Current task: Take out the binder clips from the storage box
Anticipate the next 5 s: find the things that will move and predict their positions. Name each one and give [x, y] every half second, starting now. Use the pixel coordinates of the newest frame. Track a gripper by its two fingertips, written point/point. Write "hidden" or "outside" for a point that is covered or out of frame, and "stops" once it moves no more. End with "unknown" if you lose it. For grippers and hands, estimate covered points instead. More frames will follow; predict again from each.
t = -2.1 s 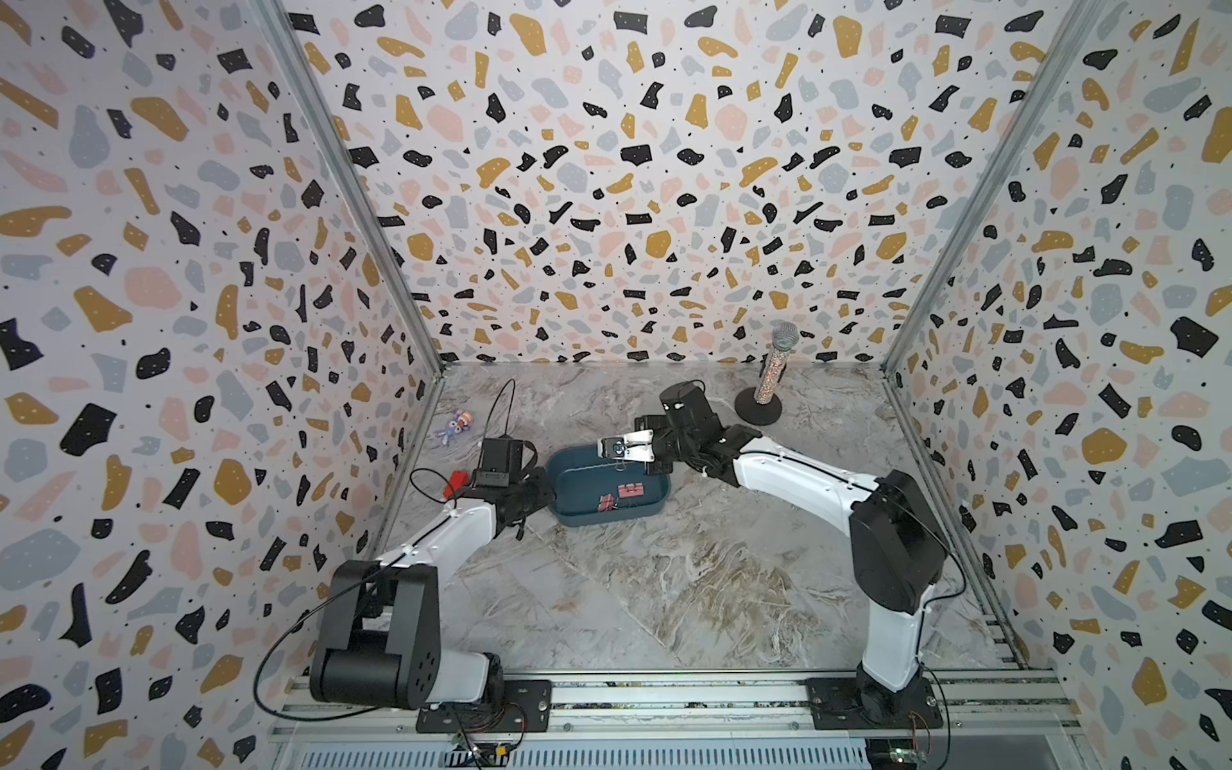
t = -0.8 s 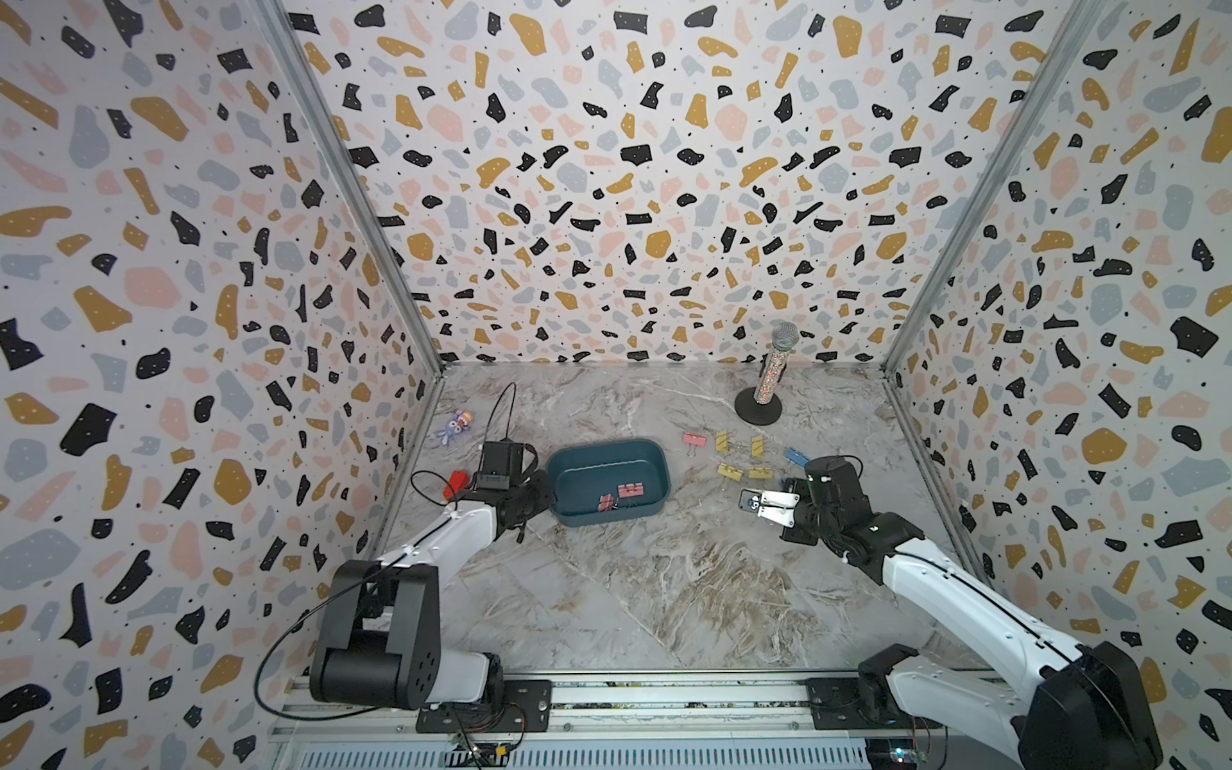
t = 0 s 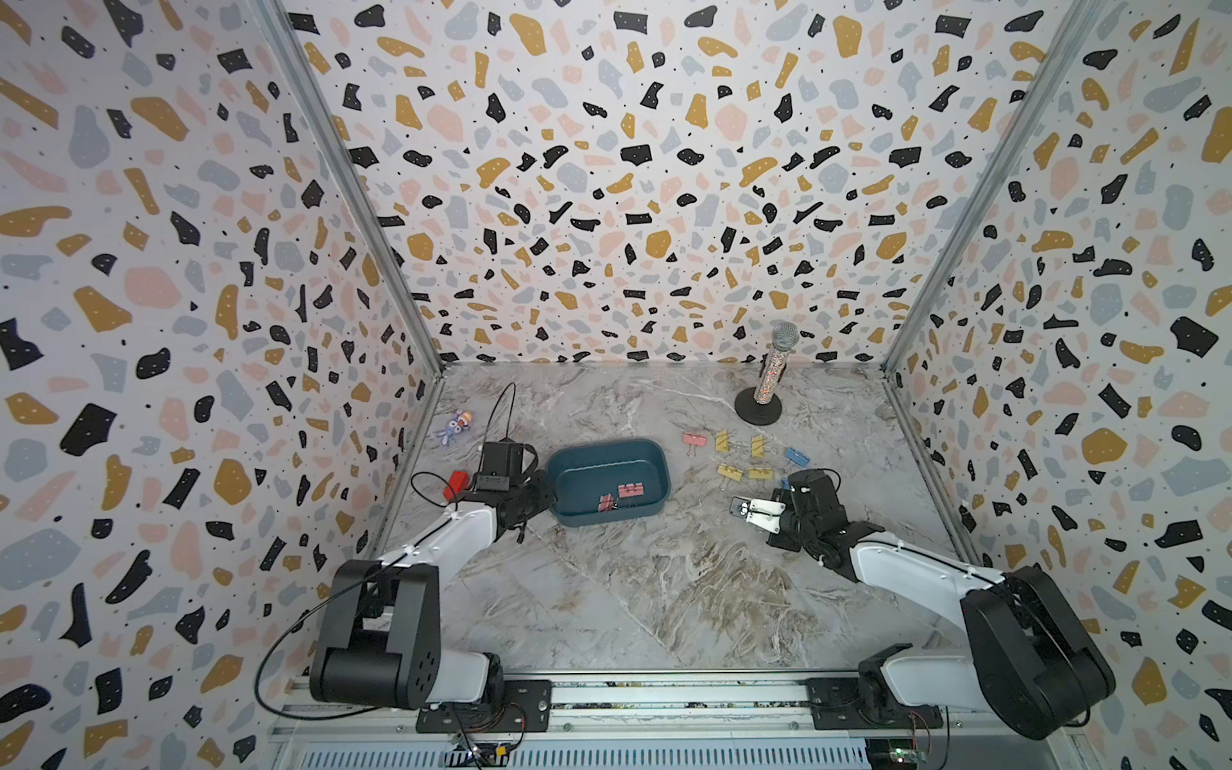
robot's right gripper: [762, 509]/[762, 509] [761, 505]/[761, 505] [759, 507]/[761, 503] [761, 512]/[767, 497] [748, 495]/[754, 480] [696, 498]/[699, 482] [645, 481]/[645, 468] [633, 493]/[632, 481] [632, 500]/[631, 488] [630, 499]/[629, 489] [625, 486]/[625, 485]

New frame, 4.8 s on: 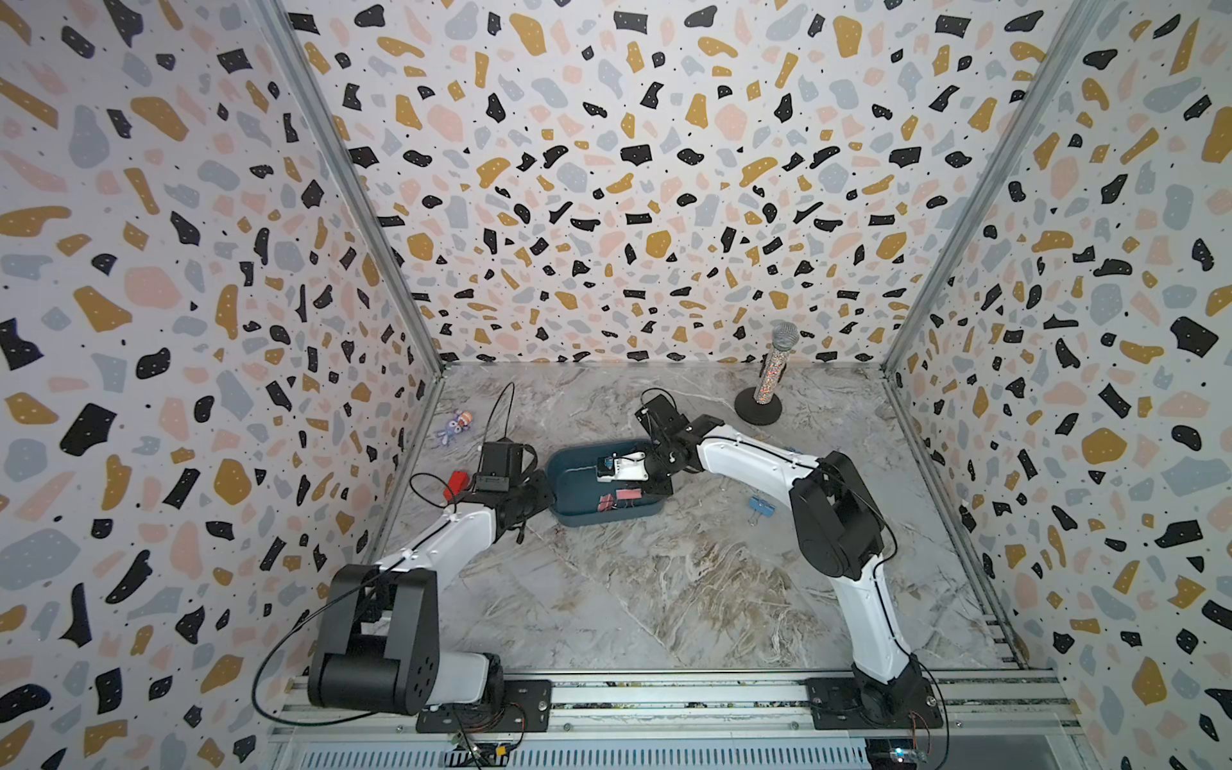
pink binder clip: [629, 493] [629, 482] [645, 459] [674, 446] [686, 452] [685, 458] [685, 462] stops
robot's right gripper: [626, 489]/[626, 487] [626, 483]/[626, 483] [634, 453]/[634, 452] [686, 434]/[687, 434] [688, 441]/[688, 441] [687, 452]/[688, 452] [687, 456]/[687, 456] [686, 461]/[686, 461] [685, 461]/[685, 461] [684, 467]/[685, 463] [685, 475]/[687, 466]

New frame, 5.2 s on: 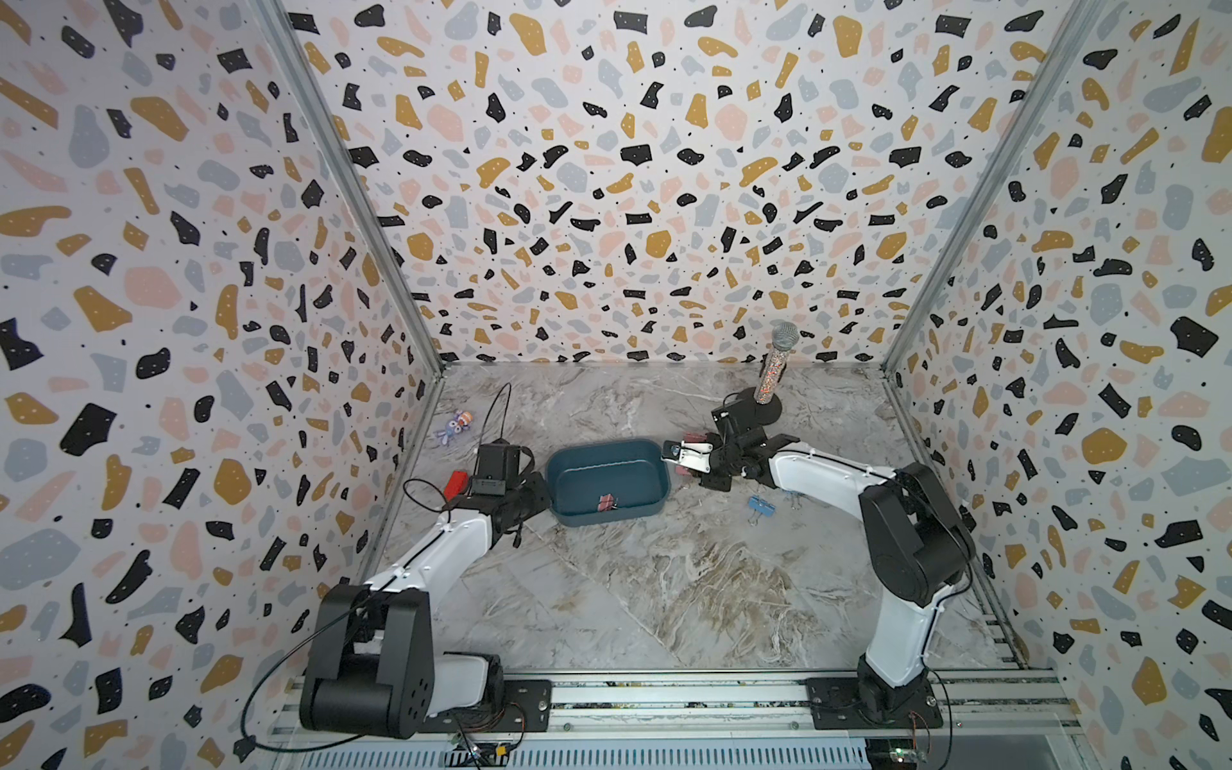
robot's right gripper: [687, 471]/[689, 461] [657, 460]/[657, 446] [640, 491]/[638, 479] [638, 497]/[635, 485] [635, 500]/[633, 488] [650, 438]/[651, 424] [629, 434]/[631, 421] [617, 434]/[619, 421] [622, 478]/[623, 462] [620, 495]/[619, 478] [618, 511]/[616, 494]

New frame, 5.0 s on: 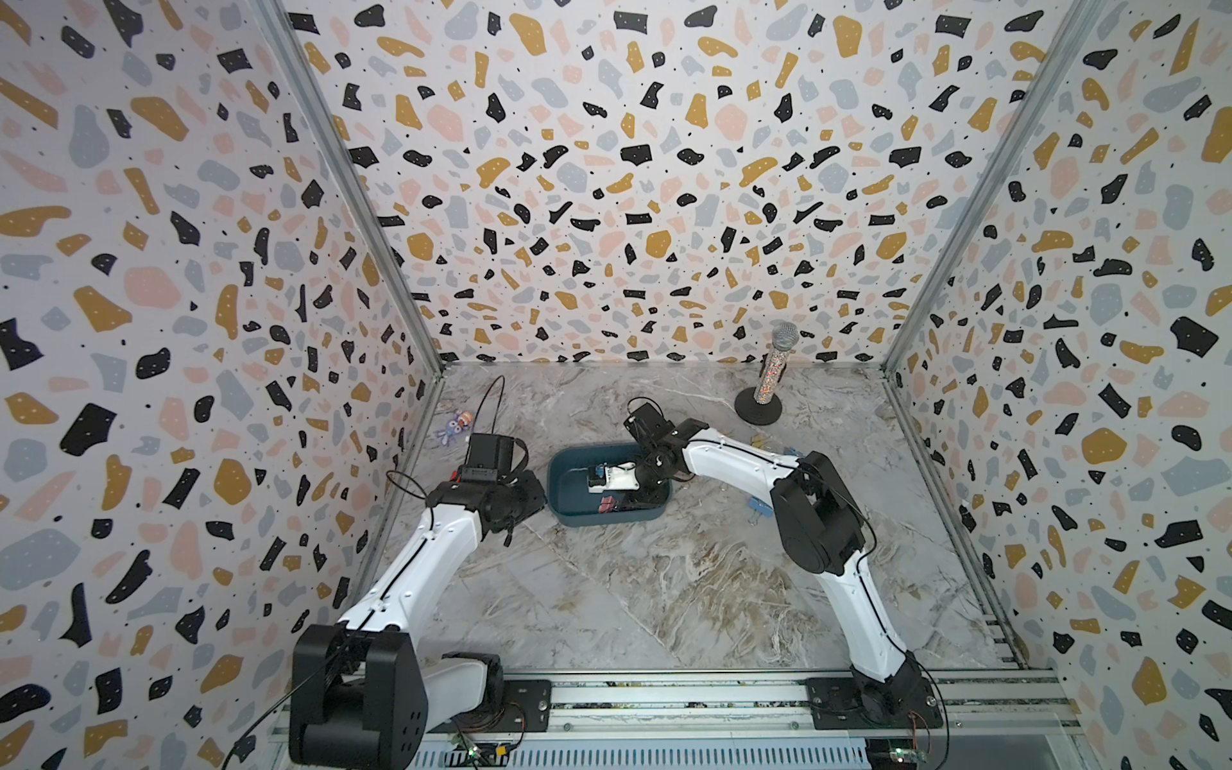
pink binder clip: [606, 504] [605, 504] [603, 504] [603, 504] [601, 506] [599, 506] [597, 503] [591, 485] [610, 458] [655, 453] [684, 471]
robot's right gripper: [618, 511]/[616, 494] [612, 510]/[610, 492] [607, 502]/[606, 493] [606, 506]/[604, 492] [603, 507]/[601, 494] [598, 499]/[598, 497] [596, 495]/[596, 495] [594, 475]/[594, 475] [615, 450]/[615, 449] [663, 441]/[663, 440] [689, 464]/[689, 464]

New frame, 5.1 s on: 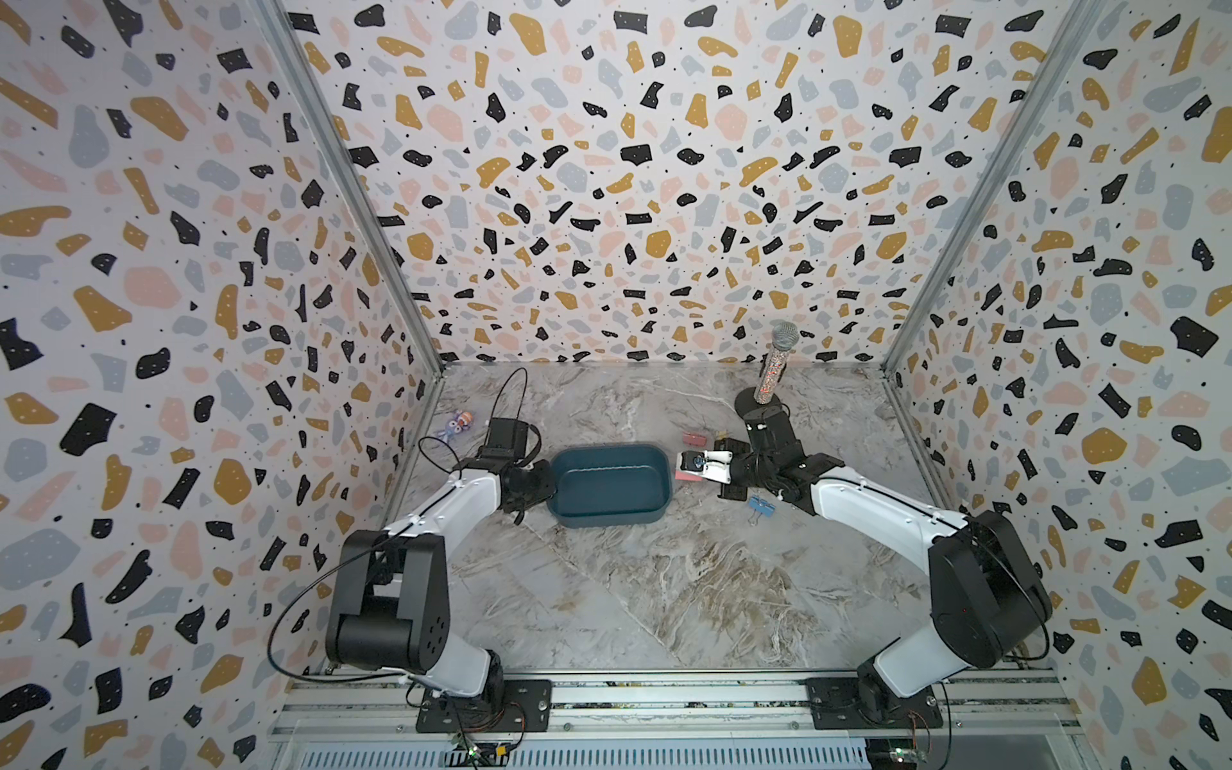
pink binder clip: [689, 475] [703, 489] [707, 494] stops
robot's left gripper: [542, 493]/[553, 488] [541, 496]/[553, 490] [540, 492]/[552, 486] [539, 490]/[551, 484] [537, 489]/[549, 483] [535, 487]/[548, 481] [524, 488]/[552, 475] [512, 491]/[555, 470] [478, 502]/[527, 486] [475, 498]/[525, 490] [480, 489]/[529, 482]
robot's right gripper: [693, 469]/[693, 469] [708, 483]/[708, 483] [716, 489]/[716, 488] [717, 492]/[717, 492] [717, 494]/[717, 493] [716, 495]/[717, 493] [715, 506]/[719, 493] [717, 491]/[723, 476] [730, 482]/[759, 441] [793, 485]/[840, 468] [805, 484]/[852, 480]

